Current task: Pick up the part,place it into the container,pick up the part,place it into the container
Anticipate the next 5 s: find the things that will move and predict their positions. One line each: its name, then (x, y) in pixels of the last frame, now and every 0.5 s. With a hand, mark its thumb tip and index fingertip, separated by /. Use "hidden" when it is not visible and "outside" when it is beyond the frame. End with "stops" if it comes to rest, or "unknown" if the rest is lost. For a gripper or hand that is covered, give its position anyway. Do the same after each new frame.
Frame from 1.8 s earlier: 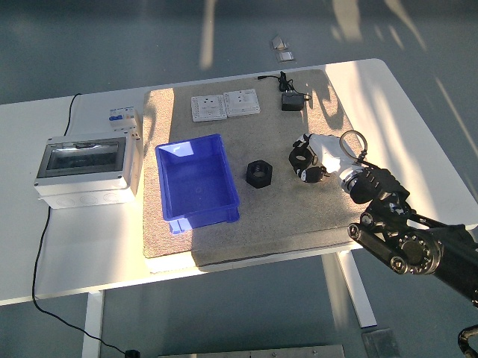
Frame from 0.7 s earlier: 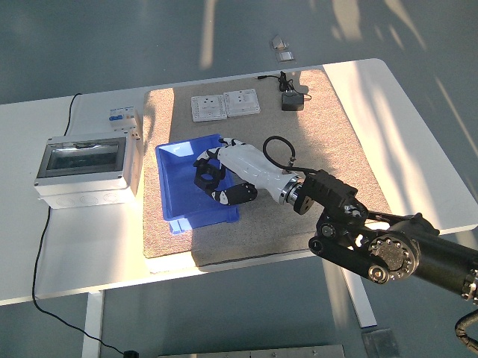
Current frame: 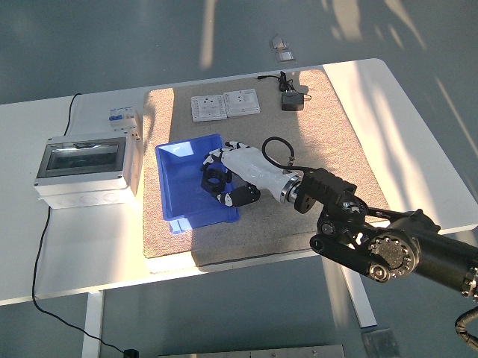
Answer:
small black hex nut: (214, 181) (198, 172) (188, 167) stops
white and black robot hand: (212, 194)/(201, 168) (237, 165)/(232, 146) (251, 161)/(253, 138) (247, 187)/(255, 149) (249, 193)/(253, 155) (261, 189)/(255, 161) (280, 151)/(273, 146) (269, 143)/(259, 141) (249, 175)/(249, 136) (250, 193)/(251, 154) (250, 192)/(254, 154)

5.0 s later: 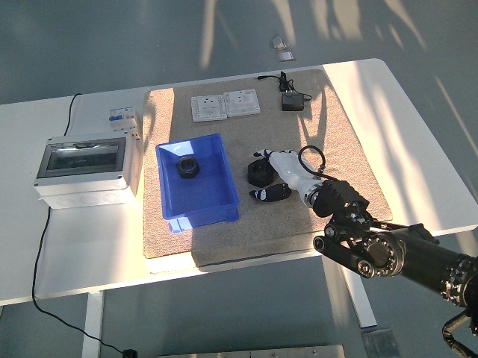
large black hex nut: (261, 173) (255, 147) (238, 122) (221, 159) (206, 182) (200, 185) stops
white and black robot hand: (250, 192)/(254, 154) (247, 165)/(249, 128) (232, 139)/(231, 101) (218, 173)/(209, 139) (213, 186)/(201, 157) (264, 154)/(258, 132) (378, 135)/(381, 118) (429, 131)/(436, 111) (439, 128)/(447, 110) (425, 133)/(426, 117) (409, 128)/(408, 119)

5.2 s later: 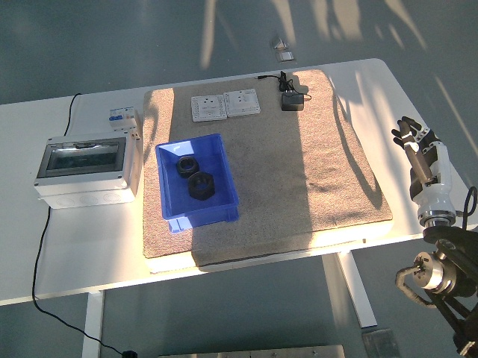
small black hex nut: (188, 167) (188, 167) (188, 167) (188, 167) (188, 167) (188, 167) (196, 175) (218, 170) (268, 150) (311, 166) (320, 171)
large black hex nut: (201, 186) (201, 186) (201, 186) (201, 186) (201, 186) (201, 186) (201, 186) (218, 180) (259, 165) (267, 163) (267, 163)
blue plastic bin: (197, 183) (197, 183) (197, 183) (197, 183) (197, 183) (197, 183) (197, 183) (201, 182) (210, 179) (211, 179) (200, 183)
white and black robot hand: (403, 124)/(403, 117) (429, 119)/(423, 116) (430, 120)/(421, 117) (436, 119)/(419, 117) (446, 118)/(427, 115) (447, 118)/(425, 117) (445, 119)/(423, 118) (443, 120)/(422, 119) (443, 120)/(423, 120) (442, 121)/(423, 121) (421, 113)/(414, 115)
human hand: outside outside outside outside (67, 140)/(81, 145) (154, 165)/(185, 166) (185, 178)/(211, 184) (207, 181)/(228, 188) (257, 161)/(283, 162) (254, 163)/(274, 157) (211, 159)/(235, 157)

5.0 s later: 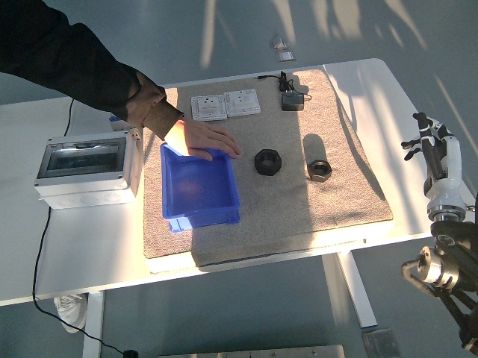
small black hex nut: (320, 171) (320, 171) (320, 171) (320, 171) (319, 172) (306, 152) (226, 139) (207, 174) (196, 192) (193, 183) (193, 183)
white and black robot hand: (421, 113)/(414, 115) (330, 113)/(348, 92) (304, 166)/(320, 117) (308, 183)/(316, 140) (310, 184)/(314, 154) (299, 164)/(301, 137) (221, 154)/(216, 123) (204, 188)/(195, 162) (212, 183)/(201, 157) (245, 141)/(245, 110) (259, 173)/(268, 135)

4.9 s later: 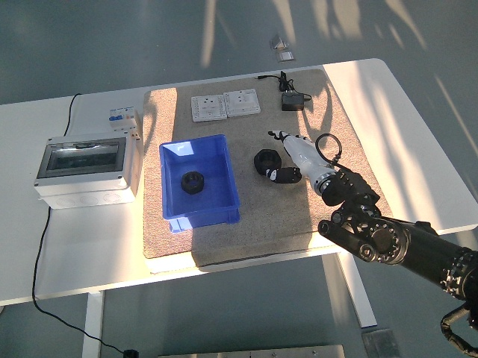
large black hex nut: (267, 163) (267, 163) (265, 166) (259, 171) (259, 170) (259, 170) (259, 170) (259, 170) (259, 171) (262, 154) (230, 145)
white and black robot hand: (259, 171)/(268, 133) (260, 183)/(270, 142) (262, 185)/(268, 151) (263, 183)/(268, 159) (265, 178)/(270, 157) (256, 172)/(260, 134) (247, 176)/(250, 126) (252, 189)/(255, 140) (254, 192)/(255, 153) (259, 171)/(258, 137) (232, 162)/(223, 126)

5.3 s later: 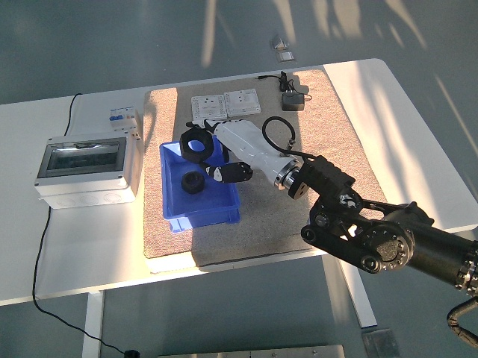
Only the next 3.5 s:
large black hex nut: (196, 145) (200, 174) (206, 185) (214, 197) stops
white and black robot hand: (201, 164)/(187, 125) (207, 191)/(190, 157) (212, 184)/(194, 155) (234, 156)/(227, 119) (334, 128)/(340, 98) (405, 139)/(407, 125) (428, 139)/(436, 134) (465, 162)/(475, 162)

